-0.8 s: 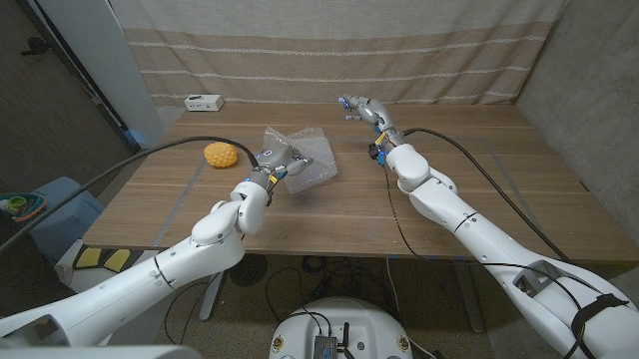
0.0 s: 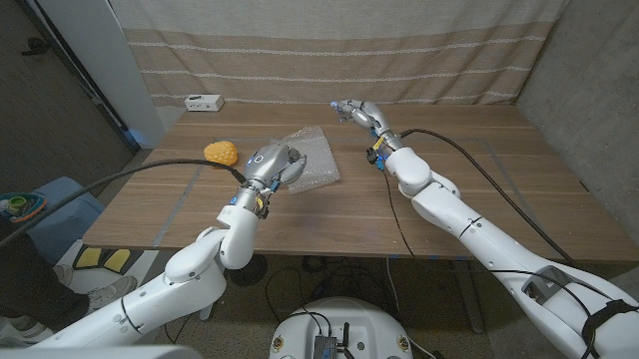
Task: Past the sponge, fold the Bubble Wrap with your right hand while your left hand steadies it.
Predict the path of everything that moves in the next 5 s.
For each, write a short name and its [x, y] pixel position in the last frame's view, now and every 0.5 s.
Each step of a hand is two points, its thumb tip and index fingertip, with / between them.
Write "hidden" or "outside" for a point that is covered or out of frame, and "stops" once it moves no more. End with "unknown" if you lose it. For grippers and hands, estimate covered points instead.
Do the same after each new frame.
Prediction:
left robot hand: [305, 158]/[298, 154] [298, 158]/[291, 154] [299, 163]/[295, 158] [303, 165]/[300, 161] [304, 168]/[300, 167] [304, 170]/[299, 174] [309, 172]/[306, 178] [315, 172]/[310, 179] [316, 172]/[310, 179] [316, 170]/[311, 177] [315, 164]/[314, 170]
right robot hand: [341, 120]/[332, 104] [333, 130]/[324, 126] [323, 141]/[321, 148] [323, 153]/[318, 159] [322, 158]/[318, 163] [322, 162]/[318, 168] [322, 142]/[316, 147] [325, 133]/[317, 136] [330, 140]/[326, 145] [333, 142]/[329, 146] [334, 131]/[326, 133]

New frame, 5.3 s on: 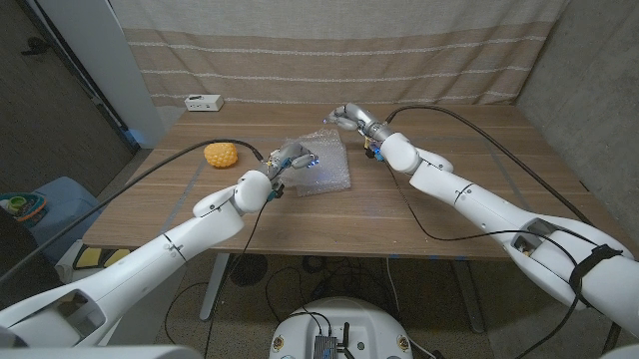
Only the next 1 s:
left robot hand: [313, 159]/[316, 163] [304, 134]/[307, 128] [294, 122]/[295, 111]
right robot hand: [334, 122]/[324, 121] [350, 111]/[338, 104] [369, 108]/[358, 96]

